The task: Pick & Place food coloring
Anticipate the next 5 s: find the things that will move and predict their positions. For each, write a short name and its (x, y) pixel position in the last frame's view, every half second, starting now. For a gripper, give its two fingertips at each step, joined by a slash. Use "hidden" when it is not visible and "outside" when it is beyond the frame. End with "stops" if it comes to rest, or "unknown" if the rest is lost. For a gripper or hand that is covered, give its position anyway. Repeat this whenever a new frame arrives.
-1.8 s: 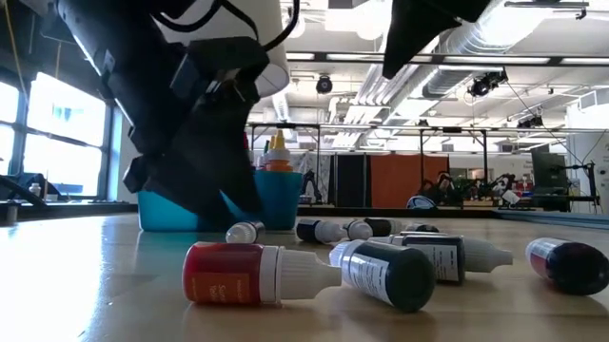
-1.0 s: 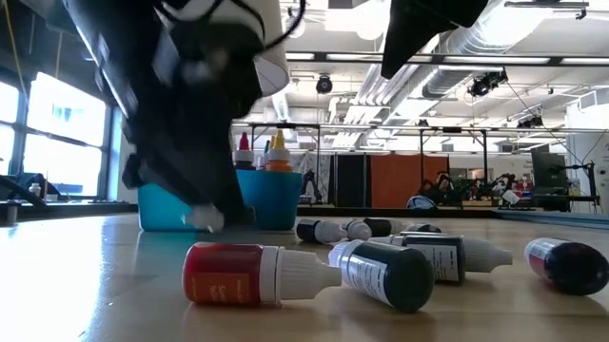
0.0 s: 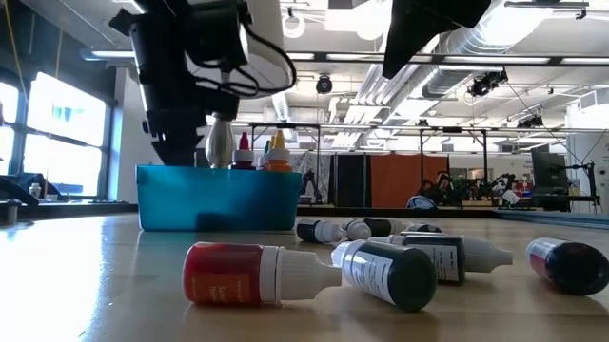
dark food coloring bottle with white cap: (384, 228) (384, 228) (384, 228) (384, 228) (309, 163) (234, 99) hidden hidden hidden hidden hidden
robot's left gripper: (190, 192)/(191, 194) (189, 166)/(189, 167) (186, 85)/(182, 79) (186, 73)/(181, 66) (172, 75)/(166, 70) (170, 66)/(165, 61) (171, 66)/(167, 62) (170, 66)/(166, 62) (163, 67)/(158, 61) (187, 47)/(177, 33) (219, 60)/(207, 46)
robot's right gripper: (384, 85)/(387, 77) (372, 88)/(378, 81) (381, 202)/(374, 191) (391, 242)/(378, 235) (336, 215)/(333, 213) (237, 139)/(239, 137) (234, 159)/(236, 156) (230, 169)/(233, 164) (258, 119)/(262, 121) (376, 169)/(353, 166) (357, 182)/(338, 178)

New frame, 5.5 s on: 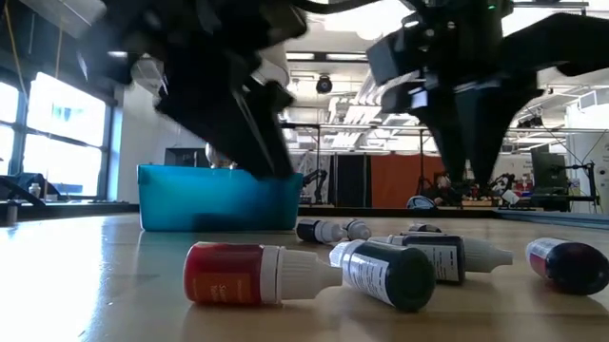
dark blue food coloring bottle: (321, 231) (321, 231) (317, 231) (309, 232) (301, 233) (192, 141) hidden hidden hidden hidden hidden
robot's left gripper: (291, 178)/(272, 177) (315, 186)/(302, 193) (326, 210)/(313, 216) (324, 242)/(311, 250) (299, 236)/(294, 238) (195, 143)/(188, 145) (188, 191)/(183, 196) (181, 167)/(168, 175) (171, 64)/(166, 62) (132, 85)/(118, 72) (137, 79)/(123, 65)
robot's right gripper: (480, 192)/(457, 190) (548, 145)/(522, 141) (477, 130)/(469, 128) (464, 112)/(458, 116) (459, 96)/(453, 102) (454, 85)/(449, 93) (449, 87)/(445, 95) (448, 84)/(443, 92) (434, 113)/(427, 119) (412, 178)/(382, 172) (448, 209)/(413, 203)

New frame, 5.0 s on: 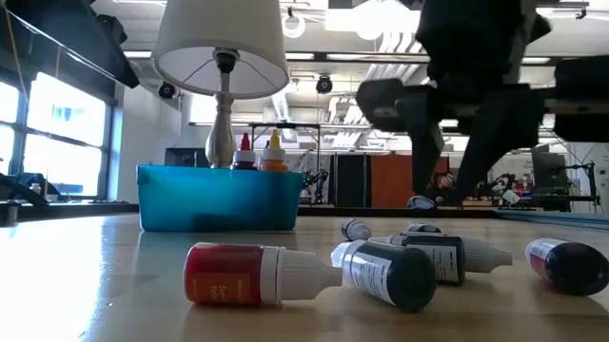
dark food coloring bottle with white cap: (421, 235) (421, 235) (417, 235) (344, 208) (226, 162) hidden hidden hidden hidden hidden hidden
robot's left gripper: (137, 79)/(123, 65) (142, 76)/(130, 61) (142, 75)/(130, 61) (148, 74)/(137, 61) (157, 71)/(151, 61) (147, 81)/(139, 74) (132, 86)/(118, 75) (106, 81)/(86, 57) stops
robot's right gripper: (448, 209)/(413, 203) (428, 219)/(395, 211) (437, 269)/(400, 259) (382, 243)/(367, 238) (177, 113)/(181, 110) (174, 180)/(180, 173) (225, 106)/(228, 100) (330, 51)/(335, 50) (408, 149)/(399, 142) (365, 152)/(356, 161) (352, 150)/(346, 160)

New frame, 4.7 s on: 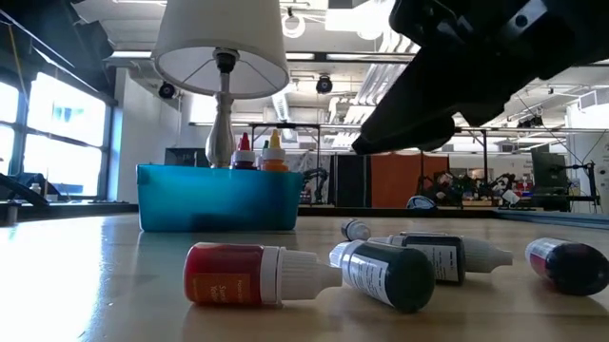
dark food coloring bottle with white cap: (356, 230) (356, 230) (356, 230) (362, 230) (367, 231) (373, 231) hidden hidden hidden hidden hidden
robot's left gripper: (105, 81)/(85, 55) (105, 81)/(85, 55) (106, 80)/(85, 55) (106, 80)/(85, 55) (106, 80)/(85, 55) (106, 80)/(85, 55) (106, 80)/(85, 55) (111, 80)/(92, 56) (140, 88)/(128, 73) (215, 83)/(177, 45) (282, 178)/(234, 168)
robot's right gripper: (360, 147)/(352, 157) (348, 133)/(340, 149) (336, 147)/(334, 159) (348, 174)/(352, 179) (338, 239)/(350, 242) (348, 245)/(351, 245) (236, 114)/(242, 116) (196, 150)/(204, 149) (205, 111)/(218, 112) (346, 59)/(351, 68) (428, 108)/(426, 123)

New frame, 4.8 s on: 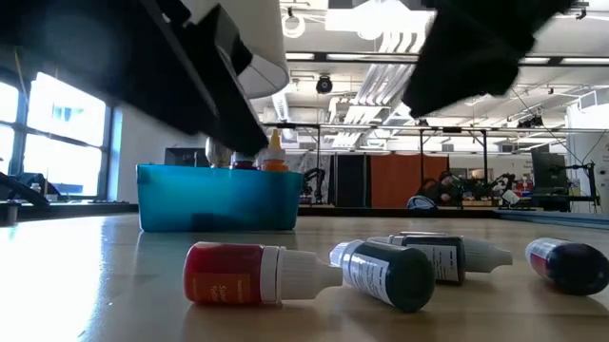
red food coloring bottle with orange label: (261, 274) (261, 274) (257, 271) (245, 222) (206, 148) hidden hidden hidden hidden hidden hidden
dark red food coloring bottle: (567, 266) (567, 266) (567, 266) (567, 266) (567, 266) (567, 266) (567, 266) (567, 266) (567, 266) (553, 258) (519, 239)
black food coloring bottle with white label: (453, 258) (453, 258) (453, 258) (453, 258) (453, 258) (453, 258) (453, 258) (453, 258) (453, 258) (449, 257) (438, 255)
robot's left gripper: (256, 131)/(204, 98) (280, 210)/(244, 216) (240, 258)/(204, 284) (233, 268)/(220, 277) (173, 97)/(171, 99) (186, 180)/(184, 186) (181, 194)/(178, 198) (182, 196)/(179, 200) (186, 191)/(179, 200) (178, 77)/(172, 69) (195, 6)/outside
robot's right gripper: (404, 113)/(409, 123) (415, 59)/(409, 77) (403, 21)/(395, 44) (403, 22)/(394, 44) (400, 16)/(391, 39) (399, 19)/(390, 41) (397, 19)/(390, 42) (390, 17)/(382, 35) (405, 34)/(393, 54) outside/(538, 173) (567, 297)/(501, 279)

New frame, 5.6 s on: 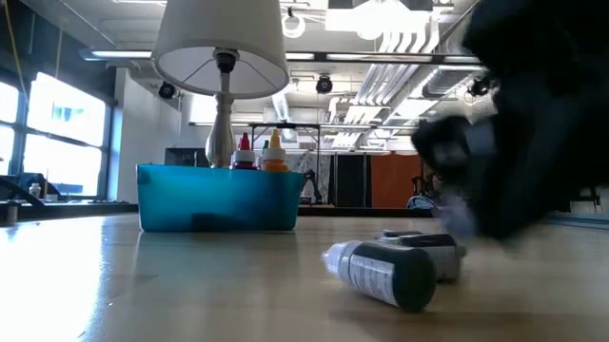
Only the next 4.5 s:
black food coloring bottle with white label: (424, 252) (422, 251) (420, 251) (419, 251) (419, 251) (415, 245) (417, 241) (455, 238) stops
black food coloring bottle with white label: (407, 257) (402, 257) (397, 257) (394, 256) (394, 256) (391, 252) (389, 248) (382, 247) (286, 149) (259, 138)
robot's right gripper: (474, 238)/(451, 235) (217, 76)/(222, 79) (198, 158)/(206, 155) (204, 123)/(214, 122) (336, 215)/(320, 210) (421, 249)/(396, 232) (402, 253)/(388, 241) (410, 312)/(396, 297) (260, 131)/(260, 131) (248, 144)/(249, 143)

